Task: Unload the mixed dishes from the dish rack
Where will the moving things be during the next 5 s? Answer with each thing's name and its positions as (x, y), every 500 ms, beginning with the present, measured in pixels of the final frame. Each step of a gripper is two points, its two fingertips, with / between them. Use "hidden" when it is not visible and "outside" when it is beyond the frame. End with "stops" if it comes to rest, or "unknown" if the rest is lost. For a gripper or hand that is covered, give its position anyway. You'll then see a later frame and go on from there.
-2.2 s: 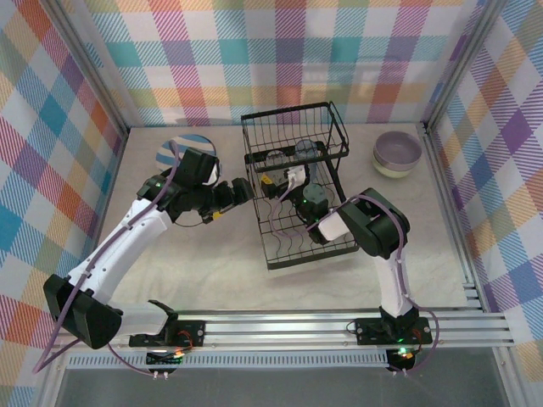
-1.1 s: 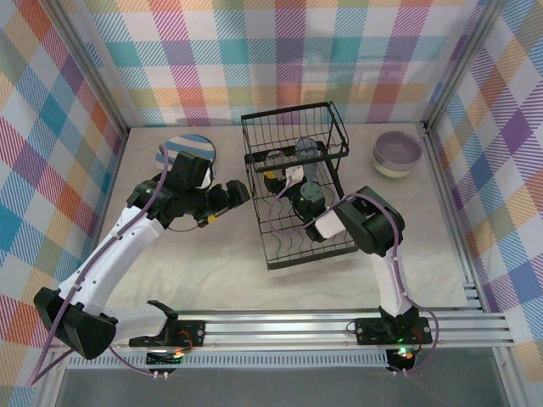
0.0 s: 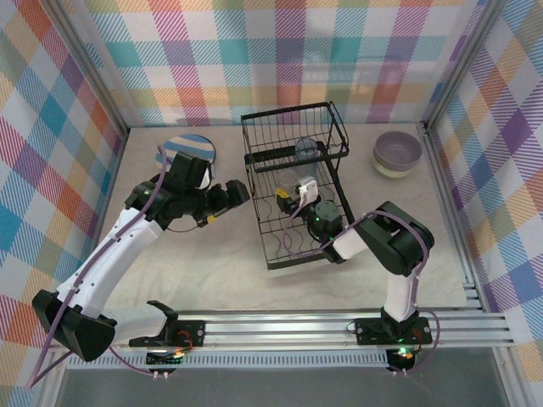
clear plastic cup: (289, 187) (306, 188) (323, 189) (334, 193) (340, 199) (346, 205) (339, 206) (336, 206) (334, 205) (333, 202) (313, 192)
robot's left gripper: (220, 213)/(245, 198) (224, 210)/(249, 196) (228, 211)/(251, 198) (233, 206)/(254, 197) (253, 200)/(272, 201) (285, 204)/(301, 215) (299, 209)/(313, 223) (311, 200)/(322, 209) (317, 202)/(322, 206) (318, 202)/(319, 202) (299, 196)/(299, 196)
robot's right gripper: (280, 188)/(296, 180) (295, 192)/(312, 187) (314, 190)/(332, 189) (336, 182)/(352, 190) (365, 180)/(375, 196) (366, 185)/(369, 204) (357, 186)/(357, 206) (354, 188)/(353, 208) (353, 189)/(351, 209) (352, 179)/(350, 210) (371, 167)/(373, 195)

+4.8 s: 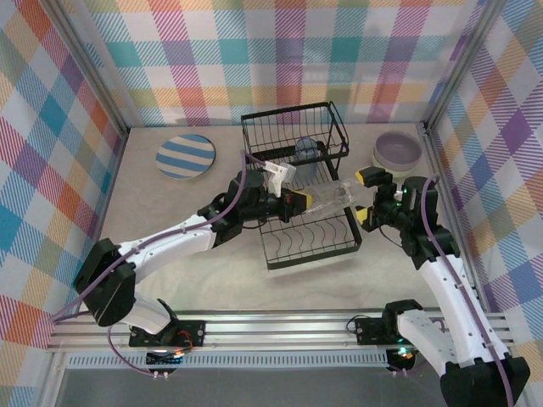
clear plastic cup: (332, 199) (284, 181) (211, 187) (225, 182) (221, 174) (215, 171) (208, 170) stops
robot's left gripper: (311, 199)/(311, 200) (263, 186)/(263, 186) (195, 194)/(195, 194) (213, 186)/(213, 186) (210, 172)/(210, 172) (205, 175)/(205, 175) (199, 174)/(202, 173) (198, 173)/(203, 171) (193, 174)/(204, 169) (182, 172)/(201, 163) (200, 211)/(230, 199)
robot's right gripper: (358, 175)/(358, 205) (381, 161)/(390, 186) (383, 162)/(399, 184) (367, 178)/(387, 191) (365, 196)/(386, 205) (363, 200)/(384, 209) (365, 205)/(386, 214) (365, 205)/(386, 215) (365, 205)/(386, 215) (362, 200)/(384, 210) (355, 194)/(377, 201)

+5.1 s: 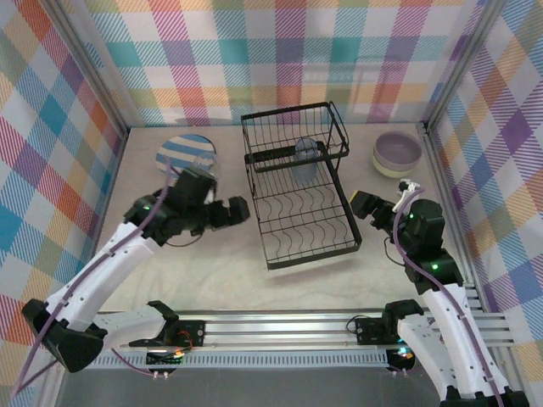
black wire dish rack: (300, 187) (300, 187) (300, 187) (298, 187) (297, 187) (294, 186) (288, 184) (281, 185) stops
robot's left gripper: (214, 222)/(244, 213) (262, 240)/(291, 240) (276, 237)/(305, 238) (274, 238)/(304, 239) (269, 232)/(298, 234) (274, 228)/(301, 231) (266, 230)/(293, 232) (265, 229)/(291, 235) (277, 220)/(302, 235) (279, 217)/(303, 230) (276, 215)/(301, 227)
robot's right gripper: (356, 193)/(379, 201) (352, 212)/(373, 226) (342, 225)/(360, 241) (326, 248)/(344, 259) (335, 236)/(356, 249) (333, 220)/(354, 233) (311, 227)/(331, 235) (344, 190)/(361, 206) (340, 133)/(345, 145) (311, 119)/(314, 125) (299, 139)/(301, 143)

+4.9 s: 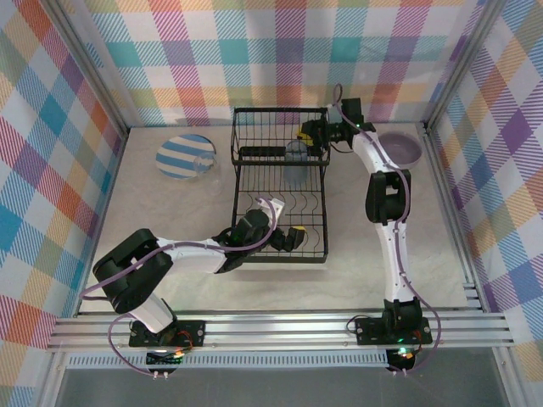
translucent blue cup: (295, 163) (297, 172) (296, 182) (295, 193) (293, 200) (294, 201) (288, 202) (281, 214) (273, 226) (259, 225) (243, 221)
black wire dish rack: (281, 185) (277, 196) (275, 203) (272, 209) (269, 215) stops
robot's left gripper: (277, 215)/(301, 228) (272, 210)/(297, 221) (275, 210)/(299, 222) (277, 205)/(301, 216) (279, 201)/(303, 212) (282, 198)/(306, 208) (280, 201)/(301, 211) (276, 212)/(294, 222) (269, 225)/(286, 237) (258, 228)/(276, 241) (236, 232)/(256, 243)
robot's right gripper: (297, 133)/(299, 137) (301, 148)/(303, 152) (295, 166)/(298, 170) (297, 177)/(299, 181) (294, 187)/(297, 191) (298, 193)/(301, 195) (296, 184)/(299, 187) (300, 171)/(303, 175) (310, 154)/(315, 159) (321, 133)/(329, 142) (333, 127)/(343, 139)

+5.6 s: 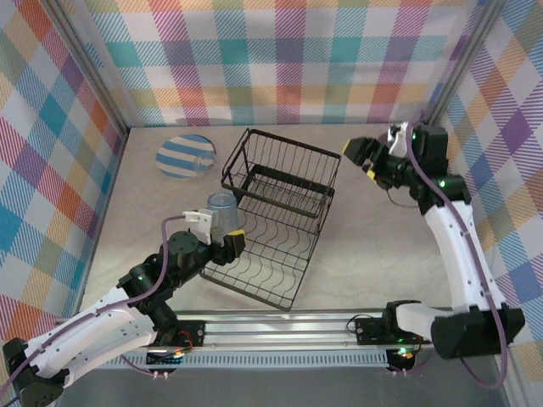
translucent blue cup: (224, 217) (217, 205) (211, 192) (213, 179) (217, 165) (226, 162) (238, 166) (250, 170) (254, 172) (254, 172) (258, 167)
black wire dish rack: (270, 218) (270, 218) (270, 218) (270, 209) (270, 198) stops
robot's left gripper: (219, 225)/(242, 232) (212, 209)/(236, 211) (207, 203)/(232, 202) (206, 199)/(231, 198) (207, 185)/(233, 182) (240, 177)/(262, 166) (259, 184)/(275, 164) (266, 190)/(280, 169) (264, 189)/(276, 166) (263, 186)/(272, 162) (267, 181)/(284, 158)
robot's right gripper: (344, 150)/(362, 167) (334, 233)/(355, 245) (321, 224)/(342, 236) (310, 207)/(331, 218) (317, 176)/(338, 186) (328, 175)/(350, 172) (288, 202)/(306, 177) (273, 190)/(284, 171) (269, 183)/(276, 173) (269, 175)/(272, 171) (279, 164)/(281, 162)

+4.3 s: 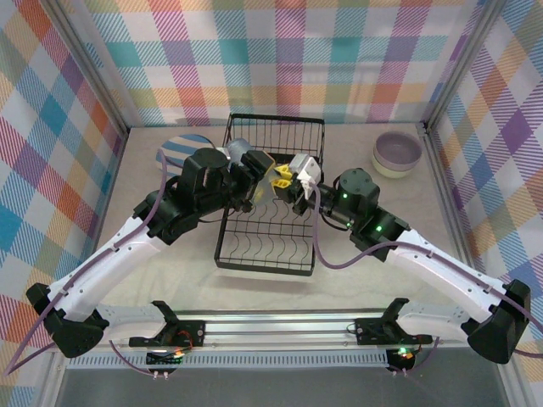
translucent blue cup: (252, 172) (257, 172) (259, 160) (301, 149) (342, 147) (376, 179) (377, 193) (372, 195) (367, 196) (367, 193) (353, 173)
robot's left gripper: (263, 188)/(274, 165) (265, 185)/(279, 157) (258, 172)/(279, 153) (233, 155)/(261, 148) (263, 156)/(293, 155) (327, 176)/(355, 186) (343, 189)/(367, 199) (349, 196)/(367, 202) (355, 197)/(356, 197) (351, 199)/(352, 200) (344, 187)/(345, 187)
robot's right gripper: (270, 178)/(274, 173) (273, 168)/(275, 165) (286, 157)/(288, 156) (320, 150)/(321, 149) (365, 150)/(367, 149) (397, 185)/(399, 185) (397, 195)/(400, 195) (390, 197)/(392, 197) (383, 196)/(385, 196) (373, 193)/(413, 197) (398, 183)/(437, 185)

